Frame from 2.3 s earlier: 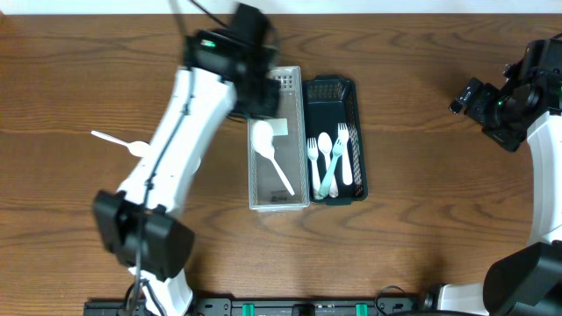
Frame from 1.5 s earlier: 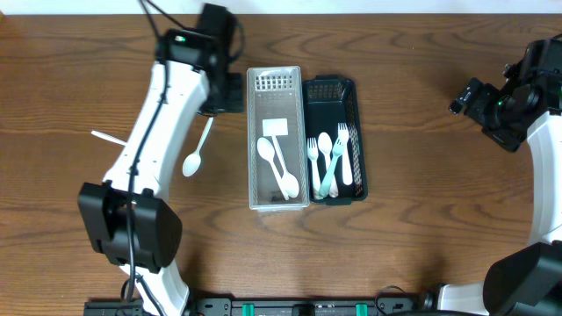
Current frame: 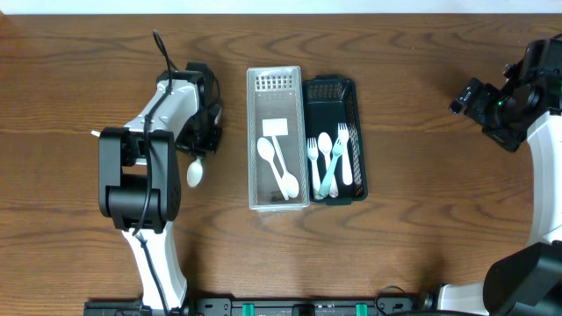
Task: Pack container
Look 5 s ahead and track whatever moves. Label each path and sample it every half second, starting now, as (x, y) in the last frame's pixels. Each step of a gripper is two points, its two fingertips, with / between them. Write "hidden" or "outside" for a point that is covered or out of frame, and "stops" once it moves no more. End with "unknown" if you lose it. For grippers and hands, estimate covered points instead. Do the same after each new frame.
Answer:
white plastic spoon: (199, 157) (254, 143) (289, 143) (294, 162) stops
left gripper: (196, 154)/(205, 155) (250, 139)/(258, 140) (250, 123)/(261, 124) (169, 107)/(186, 105) (151, 122)/(164, 118) (133, 136)/(142, 130) (120, 147)/(125, 139) (118, 148)/(127, 137) (116, 149)/(129, 135) (118, 152)/(132, 136) (124, 154)/(132, 145)
right gripper: (452, 108)/(459, 112) (452, 108)/(459, 112) (452, 108)/(459, 112) (452, 108)/(459, 112) (451, 112)/(458, 116) (450, 116)/(457, 121) (447, 121)/(454, 125) (447, 122)/(454, 126) (447, 123)/(454, 126) (447, 125)/(454, 128) (446, 127)/(453, 131)

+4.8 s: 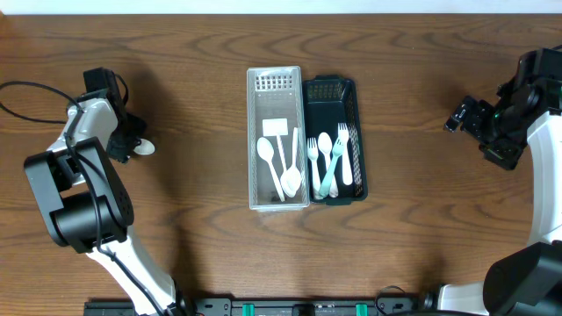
white plastic spoon: (126, 142) (148, 140) (197, 116) (274, 153) (270, 167) stops
left gripper: (123, 156)/(134, 140) (144, 143)/(151, 139) (193, 119)/(202, 118) (270, 150)/(280, 151) (244, 121)/(264, 131) (162, 94)/(177, 137) (108, 145)/(135, 198) (105, 131)/(136, 187) (31, 117)/(85, 176) (60, 160)/(90, 202) (90, 203)/(96, 228)
right gripper: (446, 127)/(453, 131) (446, 126)/(453, 129) (447, 122)/(454, 126) (448, 117)/(455, 121) (456, 101)/(461, 113) (487, 59)/(485, 104) (493, 83)/(489, 139) (472, 120)/(474, 168) (466, 131)/(470, 177) stops

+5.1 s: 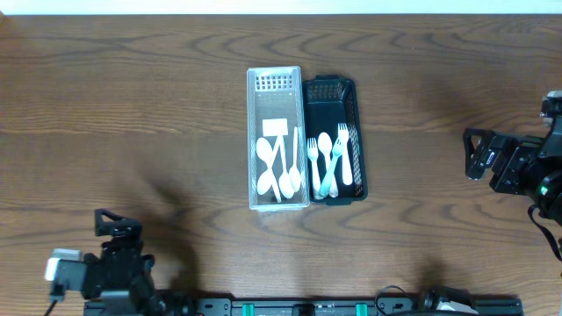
left gripper: (96, 212)/(97, 233) (101, 215)/(105, 233) (107, 208)/(116, 224) (110, 204)/(123, 219) (111, 204)/(125, 219) stops
right gripper: (466, 131)/(470, 177) (466, 131)/(470, 177) (466, 131)/(470, 177) (467, 131)/(470, 177) (467, 130)/(470, 177) (470, 122)/(472, 168) (449, 122)/(449, 164) (402, 172)/(406, 210) (400, 192)/(401, 230) (405, 190)/(404, 229) (410, 188)/(406, 227)

